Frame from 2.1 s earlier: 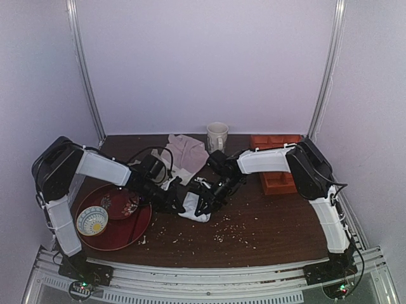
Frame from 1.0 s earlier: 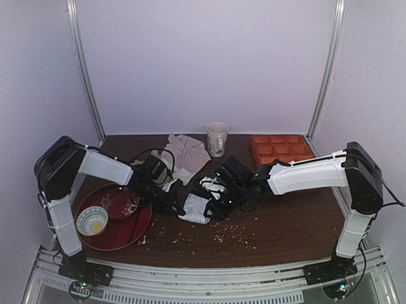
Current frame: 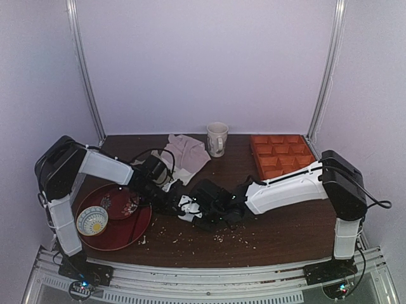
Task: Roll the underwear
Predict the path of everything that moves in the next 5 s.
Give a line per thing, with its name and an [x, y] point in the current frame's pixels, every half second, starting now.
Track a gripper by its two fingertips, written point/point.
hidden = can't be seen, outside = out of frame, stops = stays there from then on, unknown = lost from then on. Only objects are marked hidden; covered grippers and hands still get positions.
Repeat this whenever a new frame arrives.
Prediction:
left gripper: [182, 215]/[185, 213] [181, 215]/[184, 212] [178, 211]/[183, 208] [178, 208]/[183, 205] [178, 208]/[182, 203] [178, 207]/[182, 203] [180, 207]/[184, 202] [183, 206]/[187, 203] [186, 206]/[191, 202] stops
right gripper: [193, 222]/[198, 224] [192, 222]/[197, 225] [195, 217]/[199, 219] [194, 216]/[198, 218] [195, 214]/[198, 217] [196, 212]/[199, 215] [197, 212]/[199, 215] [199, 211]/[201, 214] stops

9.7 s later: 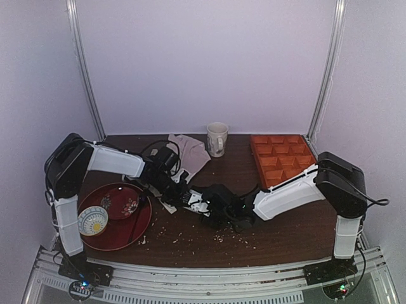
left gripper: [187, 206]/[192, 204] [185, 206]/[190, 203] [182, 205]/[187, 202] [177, 202]/[182, 198] [173, 198]/[179, 194] [170, 195]/[176, 191] [171, 198]/[177, 194] [177, 198]/[183, 194] [183, 197]/[190, 193] stops
right gripper: [200, 216]/[204, 219] [200, 216]/[204, 219] [200, 215]/[204, 218] [199, 213]/[203, 216] [196, 210]/[200, 213] [194, 207]/[197, 209] [195, 203]/[198, 206] [197, 201]/[200, 203] [199, 199]/[202, 201] stops

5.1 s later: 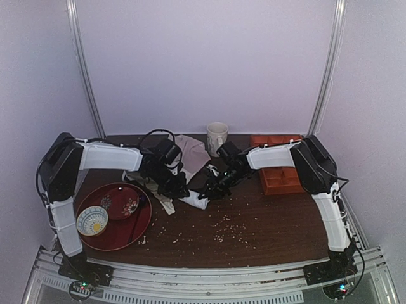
right gripper: [198, 198]/[202, 199] [197, 197]/[201, 199] [197, 197]/[201, 199] [197, 197]/[201, 199] [202, 195]/[205, 197] [205, 192]/[208, 194] [205, 194]/[208, 198] [205, 199]/[209, 203] [199, 207]/[203, 210] [193, 210]/[197, 213] [191, 208]/[195, 212]

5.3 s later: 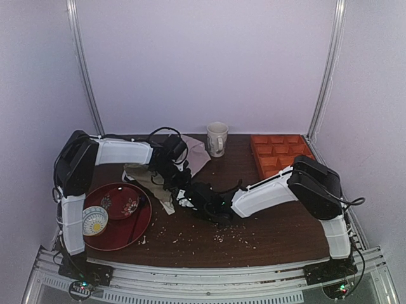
white underwear with black waistband: [193, 197] [194, 197] [195, 195] [194, 196] [192, 197] [192, 198] [191, 198] [190, 198] [188, 198] stops
left gripper: [185, 194]/[192, 191] [185, 194]/[192, 192] [185, 197]/[192, 194] [181, 196]/[190, 194] [179, 198]/[189, 195] [178, 199]/[189, 196] [177, 197]/[187, 194] [175, 194]/[185, 190] [171, 189]/[179, 186] [168, 190]/[175, 187] [168, 192]/[175, 188]
right gripper: [191, 207]/[195, 210] [193, 208]/[197, 211] [201, 211]/[205, 214] [200, 210]/[204, 213] [196, 212]/[200, 215] [193, 212]/[198, 215] [193, 209]/[198, 213] [195, 208]/[199, 211] [193, 206]/[198, 209] [189, 202]/[193, 205] [189, 198]/[193, 202]

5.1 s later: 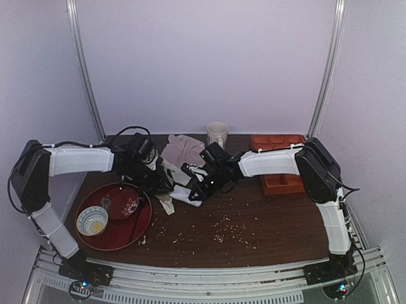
white underwear with black waistband: [187, 196] [188, 195] [190, 194] [191, 194] [191, 194] [192, 195] [192, 195] [192, 195] [193, 196] [193, 195] [196, 193]
left gripper: [168, 193]/[174, 189] [173, 193]/[179, 189] [176, 197]/[183, 192] [179, 201]/[187, 195] [182, 201]/[191, 193] [181, 198]/[191, 189] [182, 199]/[190, 189] [183, 198]/[191, 189] [182, 198]/[192, 190] [187, 193]/[193, 189] [196, 186]/[197, 184]
right gripper: [189, 198]/[193, 201] [189, 197]/[193, 199] [190, 195]/[193, 197] [190, 195]/[193, 197] [190, 195]/[193, 197] [190, 195]/[193, 197] [190, 195]/[193, 197] [193, 195]/[196, 197] [209, 192]/[212, 196] [214, 190]/[216, 192] [216, 187]/[218, 189]

